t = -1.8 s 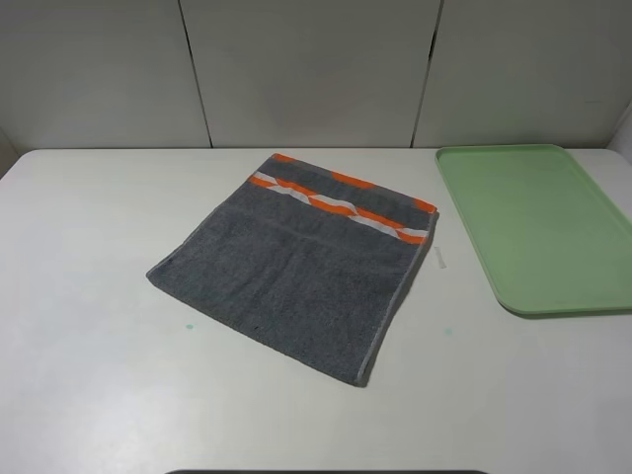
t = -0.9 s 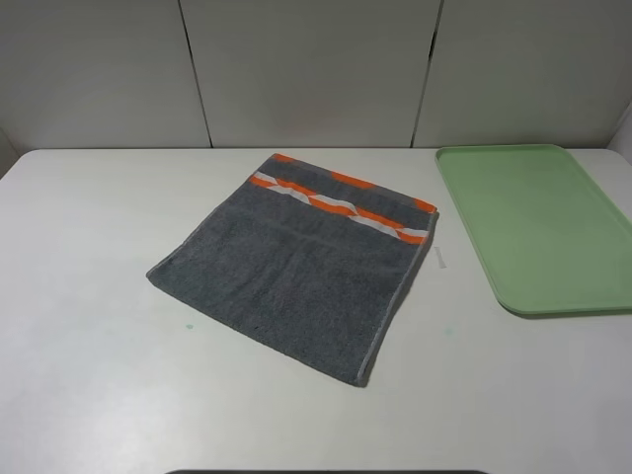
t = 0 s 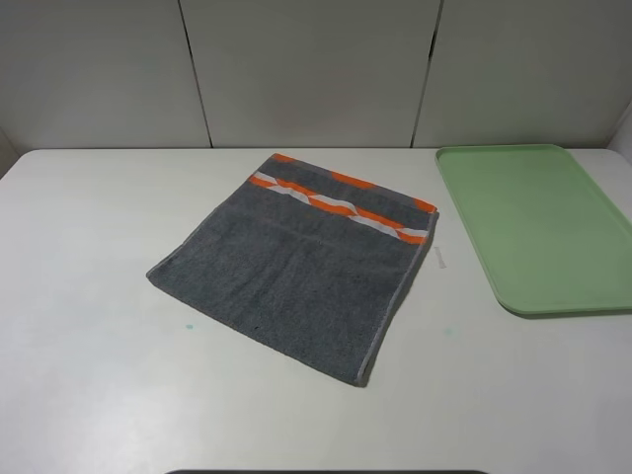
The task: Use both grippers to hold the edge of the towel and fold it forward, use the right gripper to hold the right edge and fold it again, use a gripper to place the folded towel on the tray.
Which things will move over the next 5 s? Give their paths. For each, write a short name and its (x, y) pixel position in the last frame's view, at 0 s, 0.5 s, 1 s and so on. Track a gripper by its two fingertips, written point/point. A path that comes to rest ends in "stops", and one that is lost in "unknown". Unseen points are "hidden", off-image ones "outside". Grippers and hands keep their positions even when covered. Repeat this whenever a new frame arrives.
left gripper: outside outside outside outside (14, 298)/(37, 200) (40, 317)/(64, 234) (101, 291)/(122, 221) (126, 272)/(143, 208) (144, 264)/(156, 204) (147, 270)/(158, 209) (144, 280)/(160, 218)
right gripper: outside outside outside outside (442, 344)/(481, 254) (395, 339)/(429, 250) (366, 322)/(402, 241) (360, 326)/(395, 246) (356, 328)/(391, 249) (349, 343)/(382, 262) (340, 368)/(371, 286)

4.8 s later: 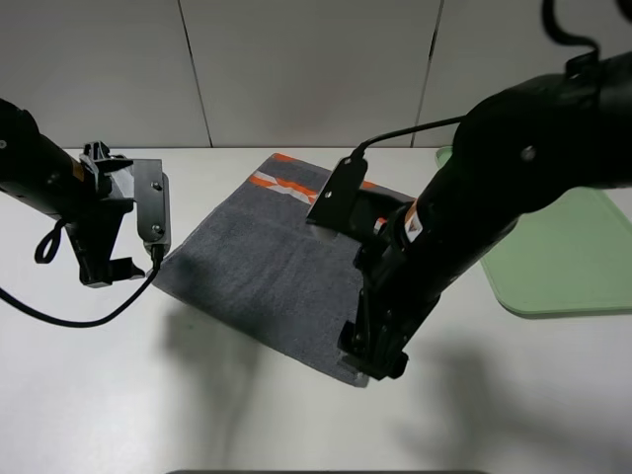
left gripper: (146, 275)/(158, 212) (138, 291)/(163, 229) (131, 308)/(168, 245) (125, 320)/(172, 258) (129, 316)/(175, 257) (133, 313)/(177, 255) (133, 312)/(178, 255) (133, 312)/(178, 255) (140, 303)/(172, 262) (149, 293)/(165, 271) (157, 284)/(162, 277)
right gripper: (340, 362)/(371, 279) (340, 380)/(370, 299) (340, 398)/(369, 318) (340, 413)/(367, 333) (338, 412)/(365, 332) stops

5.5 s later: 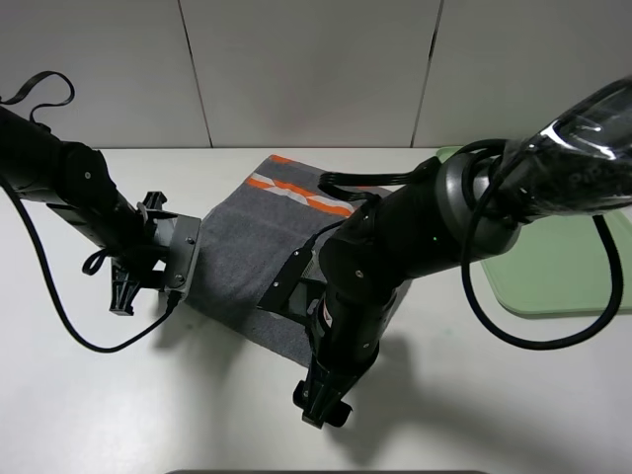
grey towel with orange and white stripes: (298, 265) (298, 265) (298, 265) (298, 265) (298, 265) (299, 266) (304, 271) (304, 270) (302, 265) (286, 272) (271, 290)
left gripper: (166, 283)/(170, 276) (162, 307)/(179, 262) (169, 304)/(184, 264) (175, 297)/(185, 270) (179, 287)/(182, 280) (179, 286)/(182, 280) (177, 285)/(180, 279) (168, 275)/(171, 269) (155, 254)/(158, 247) (128, 257)/(131, 250) (104, 270)/(106, 262)
right gripper: (335, 411)/(363, 331) (335, 411)/(363, 331) (335, 411)/(363, 331) (335, 411)/(363, 331) (335, 409)/(363, 332) (340, 398)/(359, 342) (347, 370)/(350, 363) (347, 358)/(350, 350) (354, 331)/(357, 323) (368, 323)/(371, 315) (363, 345)/(366, 337)

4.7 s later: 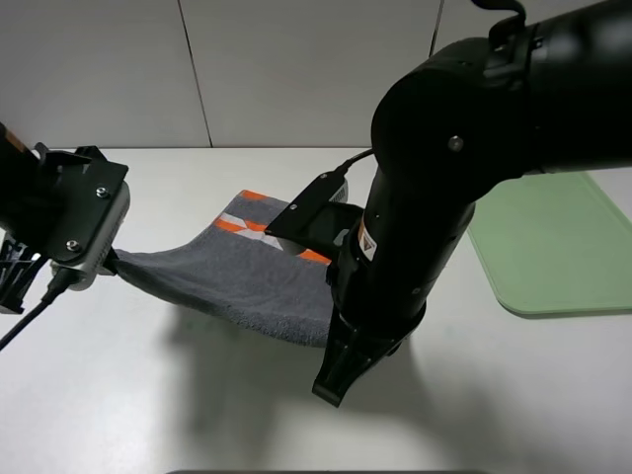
grey towel with orange and white stripes: (276, 276) (267, 300) (275, 288) (275, 286) (280, 283) (282, 276) (285, 268) (293, 276) stops
left gripper: (116, 264)/(117, 256) (96, 274)/(98, 265) (106, 265)/(109, 257) (128, 251)/(132, 244) (166, 215)/(170, 209) (186, 206)/(190, 200) (195, 191)/(199, 182) (202, 192)/(212, 154) (212, 203)/(220, 151) (200, 213)/(207, 153) (162, 196)/(136, 126)
right gripper: (373, 322)/(376, 314) (356, 359)/(359, 351) (368, 309)/(371, 301) (374, 267)/(377, 259) (375, 267)/(378, 260) (372, 261)/(375, 254) (372, 258)/(376, 249) (372, 280)/(387, 236) (370, 289)/(396, 226) (377, 296)/(405, 227) (367, 307)/(401, 236)

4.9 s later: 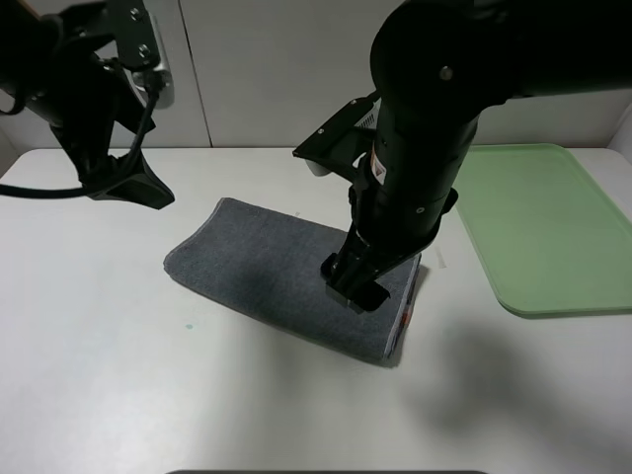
left gripper: (174, 199)/(156, 126) (128, 186)/(74, 123) outside outside outside outside outside outside outside outside outside
right gripper: (369, 306)/(402, 235) (360, 308)/(399, 237) (326, 303)/(383, 240) (313, 301)/(377, 239) (310, 302)/(376, 240) (308, 301)/(375, 240) (294, 297)/(373, 242) (284, 307)/(371, 270) (318, 278)/(400, 266) (342, 276)/(419, 276) (350, 294)/(423, 293)

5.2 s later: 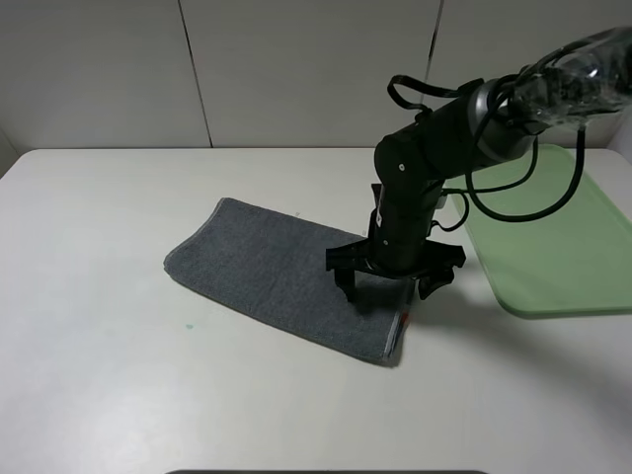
grey towel with orange and white stripes: (294, 277) (295, 275) (302, 276) (333, 269) (379, 256) (388, 251) (373, 252) (359, 253) (344, 254) (333, 254) (321, 258)
right gripper: (352, 301)/(423, 298) (367, 298)/(397, 298) (381, 297)/(391, 297) (405, 272)/(416, 271) (438, 230)/(448, 227) (436, 216)/(446, 212) (411, 220)/(422, 217) (386, 224)/(397, 222) (351, 225)/(362, 224) (328, 221)/(339, 221) (286, 211)/(336, 218)

